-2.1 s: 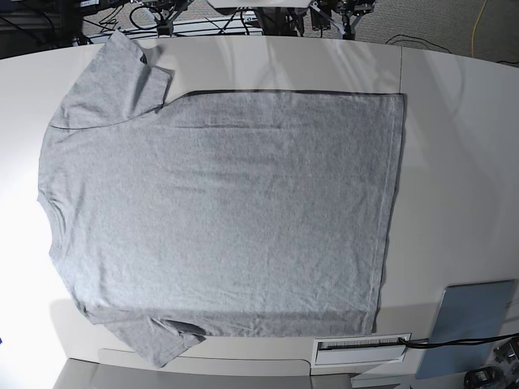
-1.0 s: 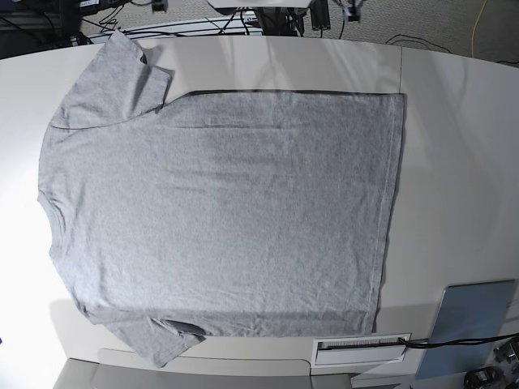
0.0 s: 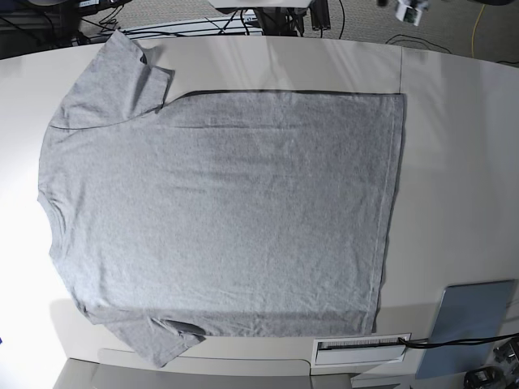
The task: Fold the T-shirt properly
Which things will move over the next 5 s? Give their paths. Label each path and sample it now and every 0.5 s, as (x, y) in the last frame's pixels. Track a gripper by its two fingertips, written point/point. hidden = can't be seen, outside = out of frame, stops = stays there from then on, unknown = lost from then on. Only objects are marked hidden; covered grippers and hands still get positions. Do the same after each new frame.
robot's left gripper: (398, 12)/(381, 6) (420, 86)/(406, 72) (406, 116)/(392, 95) (394, 111)/(386, 90) (397, 138)/(388, 118) (388, 117)/(387, 115) stops
robot's right gripper: outside (98, 43)/(87, 50) (82, 56)/(72, 63) (79, 57)/(69, 63) (82, 56)/(64, 70) (97, 46)/(83, 63) (89, 69)/(81, 89) (76, 61)/(70, 80) (79, 56)/(73, 75) (87, 61)/(83, 81) (95, 80)/(91, 99)

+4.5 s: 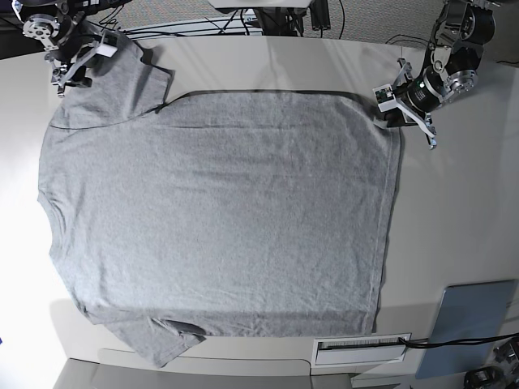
grey T-shirt: (214, 207) (214, 199) (214, 190) (216, 177) (218, 164) (219, 177) (219, 191) (220, 196) (221, 199) (222, 204) (222, 204)
robot's left gripper: (385, 118)/(384, 116) (385, 119)/(384, 116) (383, 116)/(382, 114) (393, 67)/(392, 65) (399, 49)/(398, 46) (409, 85)/(407, 82) (413, 124)/(411, 122) (406, 155)/(404, 153) (401, 161)/(399, 159) (410, 172)/(408, 171) (411, 175)/(407, 172)
robot's right gripper: (87, 61)/(83, 81) (95, 80)/(91, 99) (84, 85)/(84, 87) (80, 50)/(79, 51) (71, 31)/(71, 33) (50, 74)/(49, 75) (54, 120)/(53, 121) (73, 155)/(72, 156) (81, 175)/(80, 176) (77, 194)/(76, 195) (77, 192)/(73, 196)

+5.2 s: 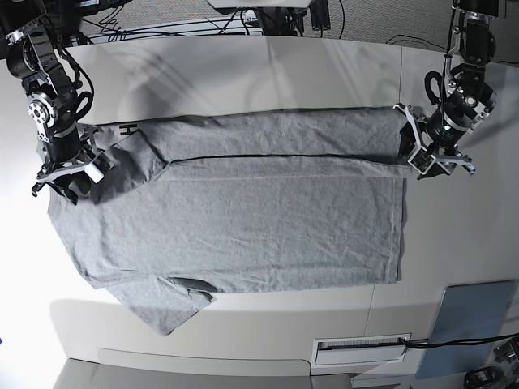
grey T-shirt: (222, 204) (222, 204) (222, 204) (222, 200) (222, 200) (215, 191) (212, 143) (213, 139) stops
robot's left gripper: (419, 180)/(401, 165) (399, 171)/(398, 171) (378, 152)/(378, 152) (373, 125)/(372, 124) (373, 124)/(372, 124) (369, 118)/(368, 118) (379, 63)/(378, 62) (390, 57)/(390, 57) (418, 132)/(399, 125) (402, 201)/(384, 198) (407, 232)/(389, 232)
robot's right gripper: (79, 188)/(69, 199) (71, 174)/(71, 174) (71, 145)/(71, 145) (73, 122)/(73, 123) (73, 151)/(73, 151) (66, 120)/(66, 120) (56, 79)/(56, 79) (53, 72)/(53, 73) (33, 133)/(14, 138) (31, 172)/(11, 174) (60, 162)/(39, 168)

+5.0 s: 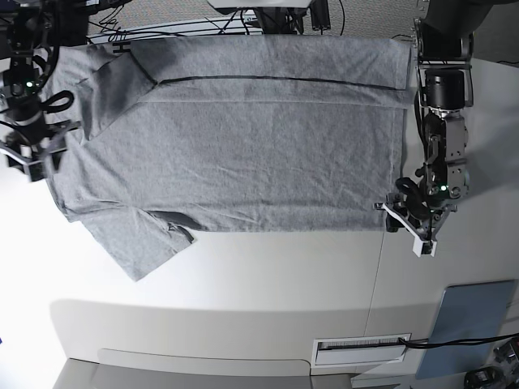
grey T-shirt: (213, 139) (213, 139) (213, 139) (213, 139) (213, 139) (213, 139) (214, 139) (220, 139) (225, 139) stops
robot's left gripper: (407, 232)/(389, 232) (399, 224)/(383, 223) (384, 222)/(383, 222) (406, 245)/(386, 243) (404, 221)/(384, 219) (391, 222)/(372, 220) (379, 221)/(378, 221) stops
robot's right gripper: (60, 162)/(39, 168) (80, 168)/(59, 173) (80, 168)/(59, 173) (77, 176)/(57, 181) (77, 174)/(56, 180) (77, 174)/(56, 179) (77, 174)/(56, 180) (98, 213)/(79, 218) (93, 231)/(76, 232) (103, 220)/(87, 222) (98, 221)/(98, 221)

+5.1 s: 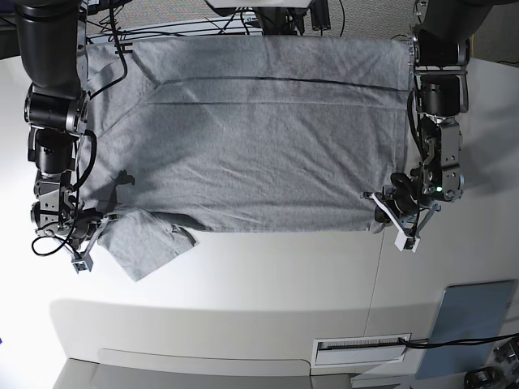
grey T-shirt: (229, 139) (223, 139) (223, 139) (224, 139) (221, 133) (218, 123) (218, 100) (218, 95) (223, 89) stops
robot's left gripper: (381, 218)/(379, 218) (381, 218)/(380, 218) (381, 218)/(380, 218) (381, 218)/(380, 218) (382, 223)/(380, 223) (392, 202)/(391, 201) (399, 163)/(398, 163) (401, 128)/(399, 128) (405, 123)/(403, 122) (406, 123)/(403, 122) (411, 128)/(391, 122)
robot's right gripper: (98, 221)/(98, 221) (77, 228)/(67, 231) (92, 216)/(72, 219) (92, 212)/(91, 213) (66, 215)/(65, 215) (52, 198)/(51, 199) (39, 144)/(38, 144) (55, 107)/(54, 107) (56, 90)/(55, 90) (57, 87)/(46, 92) (61, 124)/(49, 127)

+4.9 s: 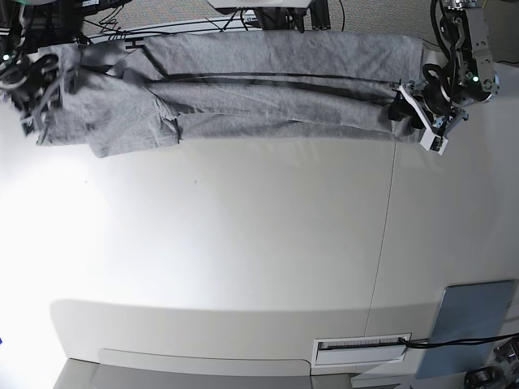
robot's left gripper: (412, 128)/(392, 121) (403, 130)/(384, 123) (399, 133)/(379, 124) (399, 133)/(379, 125) (399, 133)/(380, 125) (399, 133)/(380, 125) (399, 133)/(380, 125) (399, 133)/(380, 125) (399, 133)/(380, 125) (407, 147)/(386, 138) (436, 127)/(415, 123)
robot's right gripper: (63, 102)/(51, 106) (50, 168)/(38, 169) (100, 157)/(89, 158) (108, 155)/(106, 155) (108, 160)/(106, 161) (138, 97)/(136, 98) (163, 70)/(162, 71) (165, 64)/(163, 65) (181, 57)/(172, 68) (172, 59)/(163, 70) (170, 59)/(161, 70)

